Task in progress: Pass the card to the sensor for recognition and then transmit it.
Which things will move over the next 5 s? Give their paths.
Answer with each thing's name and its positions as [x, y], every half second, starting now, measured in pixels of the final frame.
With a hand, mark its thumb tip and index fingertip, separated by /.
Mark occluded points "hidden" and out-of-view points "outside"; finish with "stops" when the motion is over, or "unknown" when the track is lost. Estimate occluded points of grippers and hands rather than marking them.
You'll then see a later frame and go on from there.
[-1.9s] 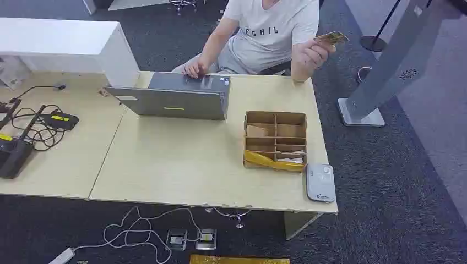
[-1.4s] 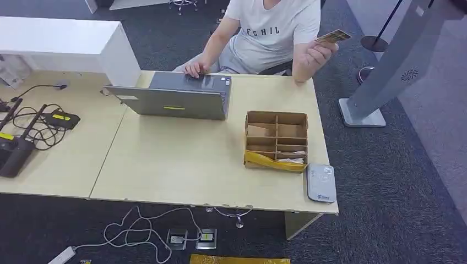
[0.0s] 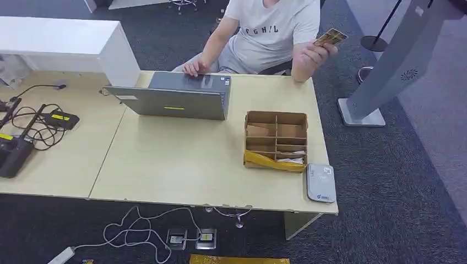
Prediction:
gold patterned card: [331, 38] [317, 43] [346, 85] [369, 96] [373, 106] [379, 101] [371, 121] [363, 142] [351, 151] [336, 157] [329, 162]
human hand on the right: [323, 41]/[323, 44] [312, 44]/[310, 49] [344, 78]/[352, 81] [363, 90]/[371, 93] [371, 98]/[379, 101] [375, 96]/[379, 100] [321, 81]/[321, 86] [266, 66]/[264, 73] [244, 61]/[240, 67] stops
robot hand: outside [438, 73]/[428, 39] [392, 91]/[380, 61] [387, 89]/[374, 53] [387, 101]/[371, 67] [382, 104]/[377, 95] [374, 125]/[369, 114] [366, 146]/[361, 134] [354, 154]/[348, 143] [340, 161]/[333, 151] [333, 165]/[326, 155]

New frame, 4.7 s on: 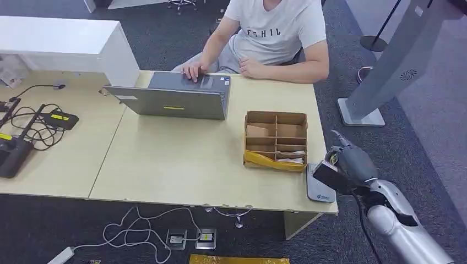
gold patterned card: [331, 161] [328, 163] [326, 164] [327, 162] [341, 139] [365, 96] [364, 88] [350, 85] [340, 90] [281, 74] [252, 72]
human hand on the right: [244, 61]/[240, 67] [244, 61]/[240, 67] [244, 61]/[240, 67] [244, 61]/[239, 67] [244, 61]/[240, 67] [254, 60]/[254, 65] [295, 60]/[311, 61] [309, 79]/[324, 87] [310, 87]/[325, 96] [275, 70]/[281, 77] [256, 67]/[258, 73]
robot hand: [334, 165]/[328, 155] [332, 166]/[325, 156] [330, 166]/[323, 157] [330, 164]/[323, 155] [344, 141]/[336, 132] [366, 99]/[360, 91] [366, 91]/[359, 82] [354, 87]/[345, 77] [344, 92]/[336, 83] [344, 97]/[337, 71] [347, 109]/[342, 76]

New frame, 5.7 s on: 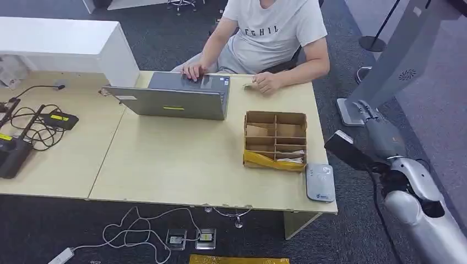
human hand on the right: [253, 79]/[255, 86] [253, 80]/[255, 86] [253, 80]/[255, 86] [253, 81]/[254, 86] [251, 84]/[254, 89] [252, 87]/[255, 92] stops
robot hand: [353, 135]/[352, 102] [349, 140]/[347, 108] [344, 144]/[342, 113] [338, 149]/[339, 115] [329, 155]/[329, 124] [322, 160]/[321, 131] [317, 162]/[316, 133] [309, 160]/[309, 133] [301, 160]/[301, 133] [294, 159]/[294, 132] [292, 159]/[291, 132]

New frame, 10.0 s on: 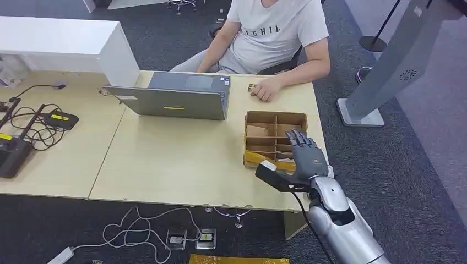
pale card: [290, 154] [290, 154] [291, 154] [293, 152] [300, 136] [307, 121] [311, 113] [310, 114] [303, 95] [280, 88] [259, 85]
human hand on the right: [252, 90]/[252, 96] [252, 90]/[252, 95] [252, 90]/[252, 95] [255, 90]/[255, 95] [269, 91]/[273, 99] [284, 91]/[291, 102] [296, 96]/[305, 108] [299, 99]/[306, 112] [300, 85]/[303, 92] [277, 82]/[278, 87] [253, 82]/[255, 87]
robot hand: [287, 158]/[286, 133] [288, 159]/[284, 145] [288, 161]/[283, 156] [290, 159]/[285, 154] [297, 146]/[292, 142] [303, 134]/[299, 129] [307, 127]/[302, 122] [305, 131]/[300, 125] [308, 130]/[306, 108] [331, 116]/[332, 90] [353, 102]/[357, 76]

